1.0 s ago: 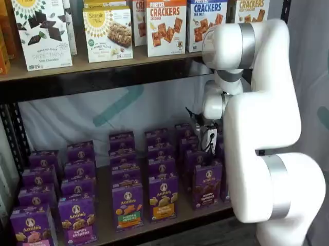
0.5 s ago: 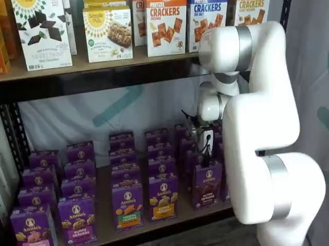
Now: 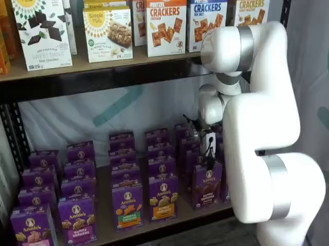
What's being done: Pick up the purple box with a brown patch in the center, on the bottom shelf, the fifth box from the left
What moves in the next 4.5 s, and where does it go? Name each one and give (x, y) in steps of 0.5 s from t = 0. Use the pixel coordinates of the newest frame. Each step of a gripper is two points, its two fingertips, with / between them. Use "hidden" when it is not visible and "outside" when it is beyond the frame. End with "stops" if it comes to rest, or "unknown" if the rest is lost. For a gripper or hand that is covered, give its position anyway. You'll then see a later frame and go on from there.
robot gripper: (210, 169)/(205, 161) (210, 173)/(206, 164) (211, 176)/(206, 167) (211, 178)/(206, 170) (211, 180)/(207, 172) (210, 179)/(208, 174) (210, 179)/(208, 174) (210, 179)/(207, 174) (211, 181)/(208, 176) (210, 183)/(207, 178)

